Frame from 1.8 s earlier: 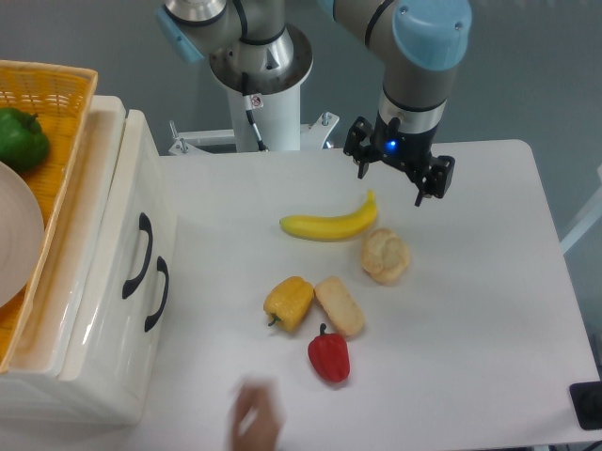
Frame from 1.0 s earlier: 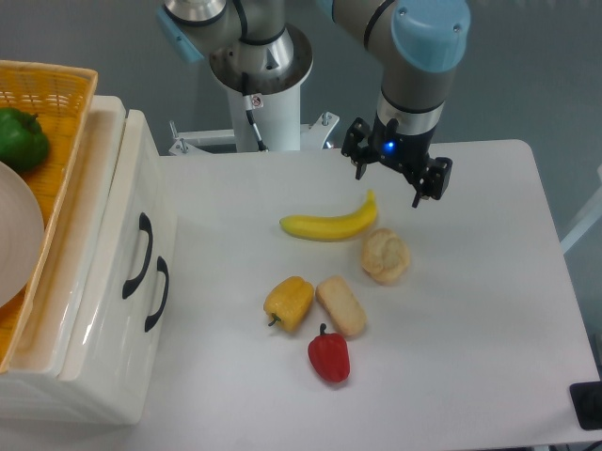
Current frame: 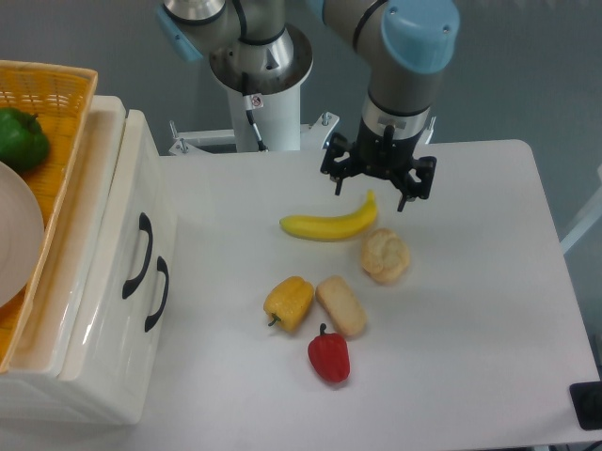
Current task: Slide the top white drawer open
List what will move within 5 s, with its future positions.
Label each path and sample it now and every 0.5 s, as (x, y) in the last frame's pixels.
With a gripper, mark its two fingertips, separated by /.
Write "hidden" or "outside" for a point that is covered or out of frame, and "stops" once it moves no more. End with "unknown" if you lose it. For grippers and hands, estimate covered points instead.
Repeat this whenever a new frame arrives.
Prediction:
gripper: (400, 205)/(343, 190) (356, 223)/(297, 217) (315, 248)/(255, 243) (285, 258)/(226, 249) (262, 269)/(204, 263) (236, 268)/(177, 263) (211, 267)/(151, 260) (206, 270)/(146, 258) (205, 268)/(146, 257) (200, 266)/(140, 256) (200, 266)/(141, 257)

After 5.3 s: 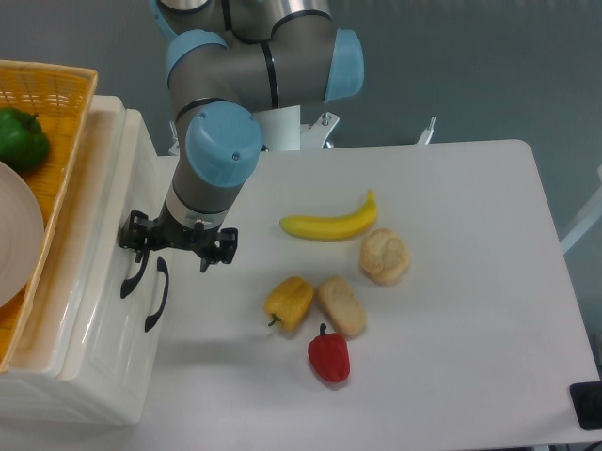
top white drawer: (53, 253) (55, 253) (62, 254) (69, 254) (80, 255) (92, 257) (111, 258) (130, 258) (148, 259) (154, 260) (154, 261)
gripper: (200, 267)/(141, 258) (206, 268)/(146, 260) (211, 269)/(151, 261) (220, 269)/(160, 262) (232, 270)/(173, 263) (246, 269)/(187, 264) (262, 270)/(204, 265) (288, 269)/(230, 266) (307, 270)/(249, 269) stops

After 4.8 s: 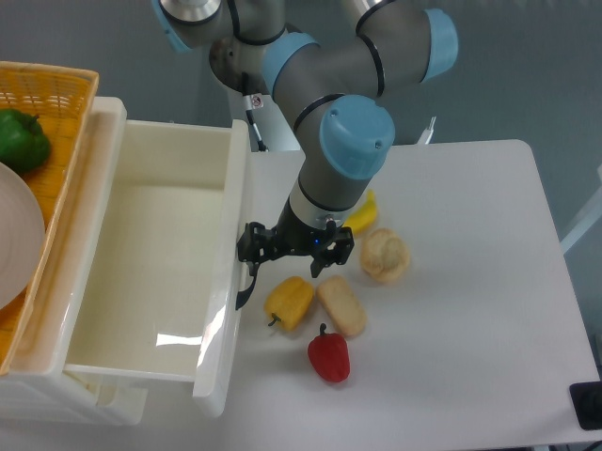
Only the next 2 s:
gripper: (312, 272)/(255, 271) (306, 275)/(250, 273) (303, 273)/(248, 271) (308, 272)/(253, 270) (333, 278)/(275, 271)

